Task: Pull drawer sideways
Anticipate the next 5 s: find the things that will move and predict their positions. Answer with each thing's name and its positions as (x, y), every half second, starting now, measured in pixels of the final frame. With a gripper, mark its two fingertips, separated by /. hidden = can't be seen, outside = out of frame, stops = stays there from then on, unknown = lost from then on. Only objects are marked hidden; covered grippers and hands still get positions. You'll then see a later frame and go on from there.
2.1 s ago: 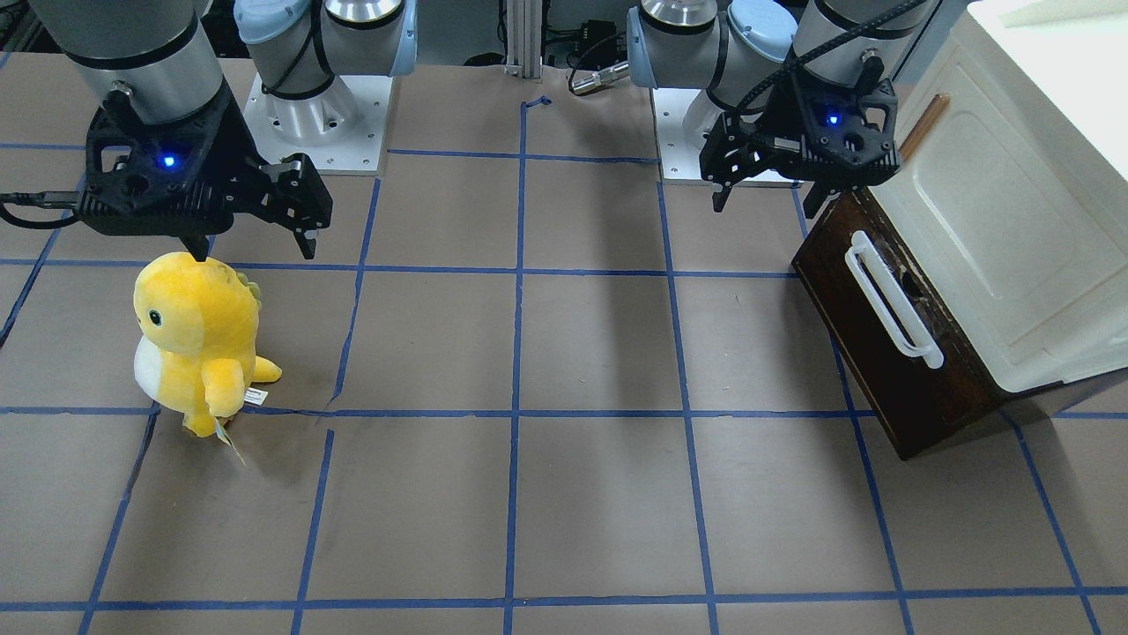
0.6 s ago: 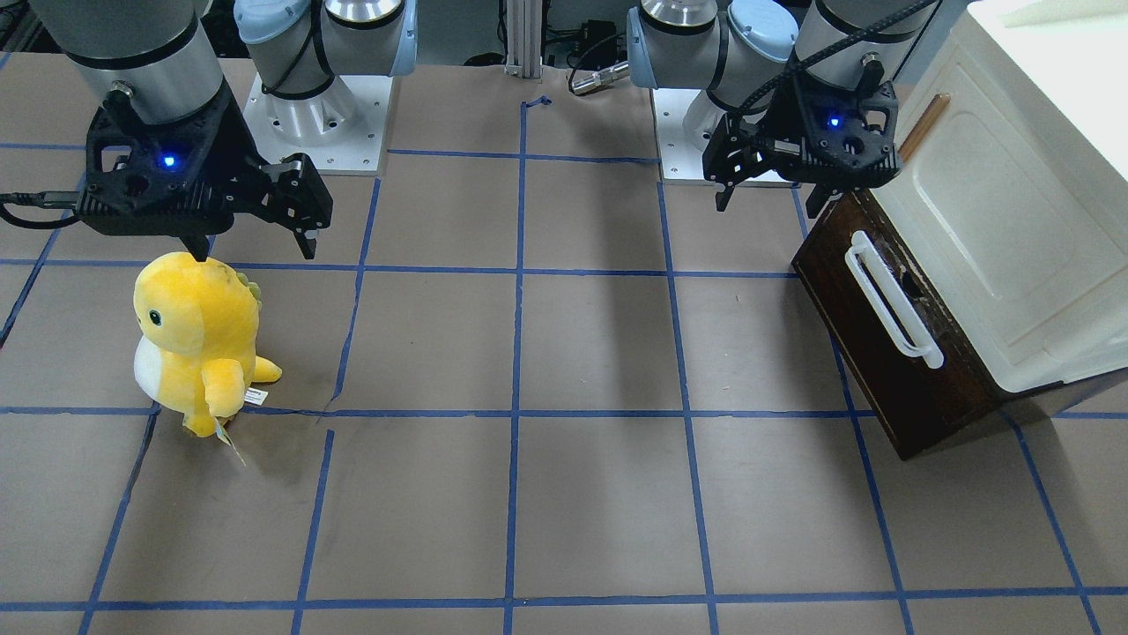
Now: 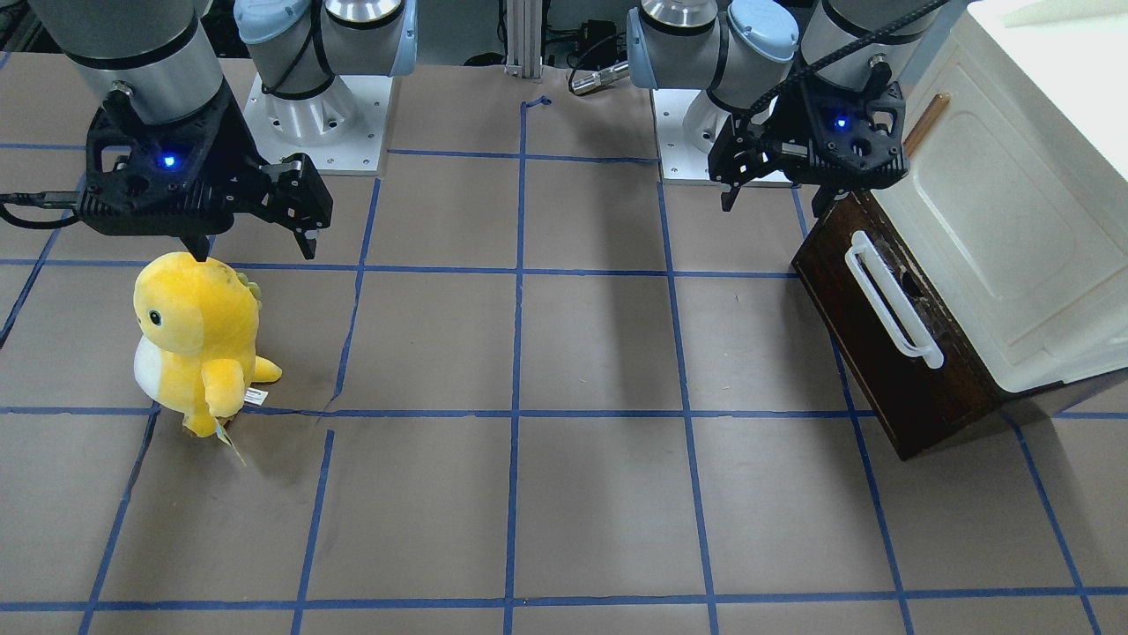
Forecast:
robot's left gripper: (841, 205)/(752, 202) (848, 213)/(758, 212) (868, 230)/(778, 242) (862, 278)/(781, 308) (859, 302)/(787, 337) (872, 307)/(807, 348) (924, 302)/(859, 347) (935, 309)/(878, 349) (931, 309)/(880, 344) (928, 306)/(877, 339) (929, 303)/(881, 334)

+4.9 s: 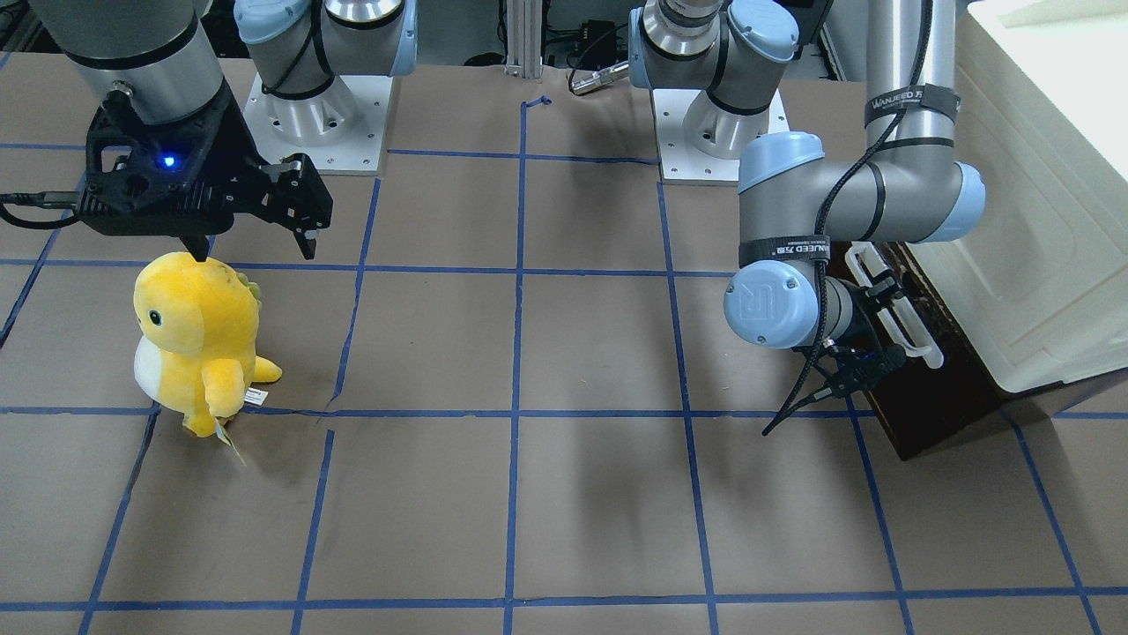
robot's left gripper: (927, 304)/(879, 336) (933, 301)/(885, 332) (933, 301)/(887, 331) (935, 301)/(892, 330) (933, 303)/(895, 328) (932, 304)/(896, 327) (929, 306)/(900, 325) (929, 304)/(902, 321) (925, 305)/(908, 316) stops

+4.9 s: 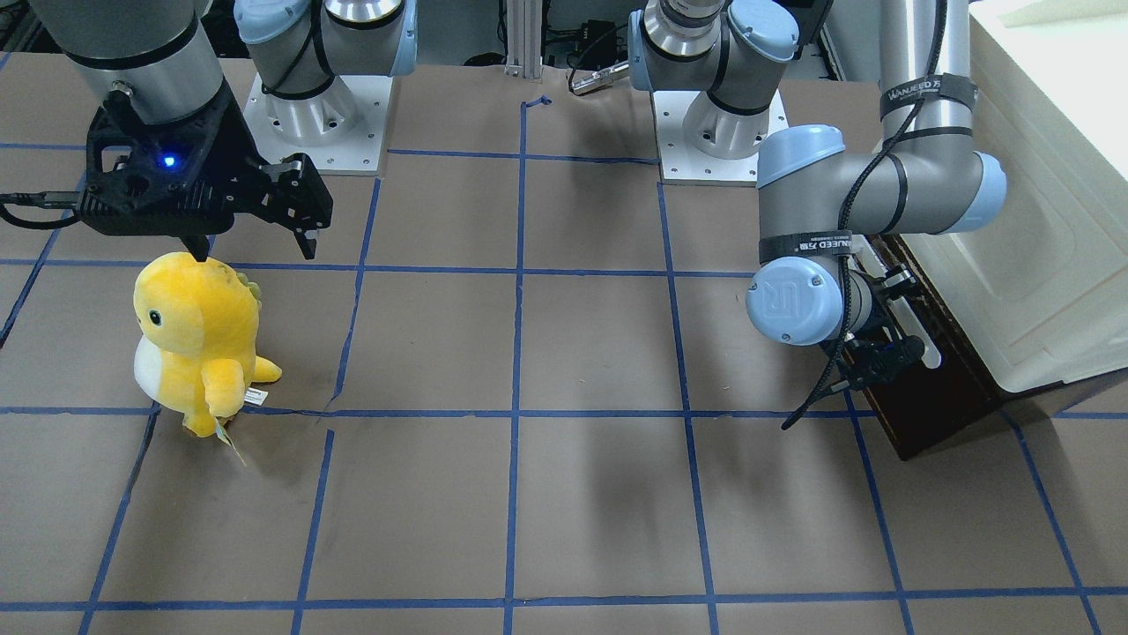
dark wooden drawer with white handle: (973, 298) (964, 300) (955, 302) (945, 304) (933, 307) (920, 310) (908, 313) (897, 315) (889, 316) (884, 318) (879, 319)
robot's left gripper: (922, 304)/(911, 311) (913, 308)/(902, 315) (903, 311)/(892, 318) (892, 314)/(881, 320) (878, 316)/(867, 322) (861, 322)/(850, 328) (846, 324)/(834, 330) (832, 326)/(820, 332) (823, 326)/(812, 332) stops

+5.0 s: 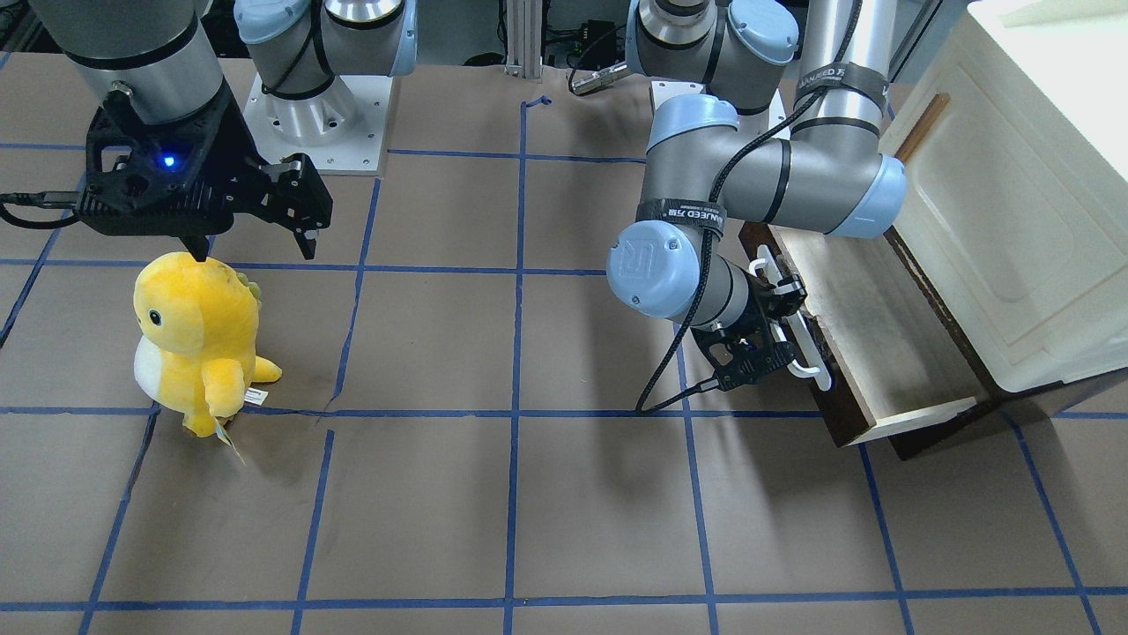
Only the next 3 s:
robot's left gripper: (815, 327)/(803, 333) (805, 328)/(794, 334) (810, 323)/(767, 343) (746, 338)/(671, 364) (751, 319)/(664, 330) (820, 277)/(726, 277) (852, 246)/(758, 241)

